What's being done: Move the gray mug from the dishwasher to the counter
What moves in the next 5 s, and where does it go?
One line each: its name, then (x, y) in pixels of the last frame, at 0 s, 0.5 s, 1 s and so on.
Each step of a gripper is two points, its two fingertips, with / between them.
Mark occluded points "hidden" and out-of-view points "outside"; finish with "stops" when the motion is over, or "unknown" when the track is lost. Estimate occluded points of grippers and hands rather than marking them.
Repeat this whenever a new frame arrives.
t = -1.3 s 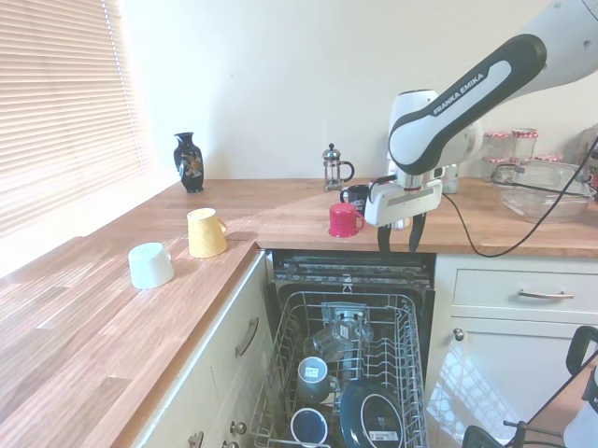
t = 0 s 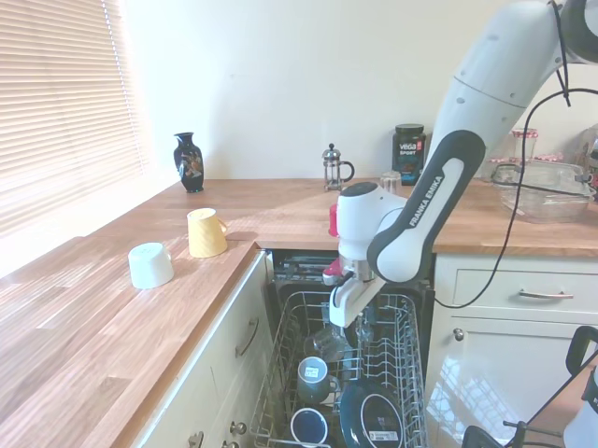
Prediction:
gray mug: (315, 380) (315, 380) (315, 380) (315, 380) (315, 380) (315, 380) (314, 380) (313, 379) (311, 379) (310, 374) (307, 363)
robot gripper: (350, 343)/(366, 321) (341, 363)/(356, 340) (331, 383)/(346, 359) (327, 393)/(342, 369) (327, 396)/(341, 373) (329, 399)/(342, 377) (331, 399)/(342, 380) (332, 396)/(339, 384) (333, 394)/(336, 388) (332, 389)/(335, 383) (330, 378)/(334, 372)

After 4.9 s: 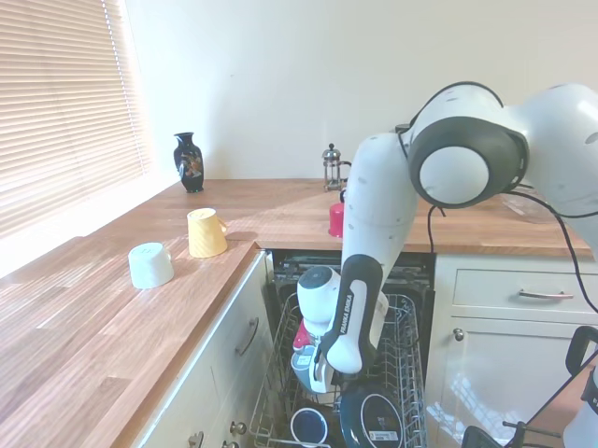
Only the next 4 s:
gray mug: (308, 369) (304, 339) (311, 291) (319, 244) (318, 229) (314, 223) stops
robot gripper: (331, 384)/(335, 378) (326, 355)/(330, 349) (330, 309)/(335, 304) (335, 263)/(339, 259) (331, 248)/(336, 245) (326, 241)/(331, 238) stops

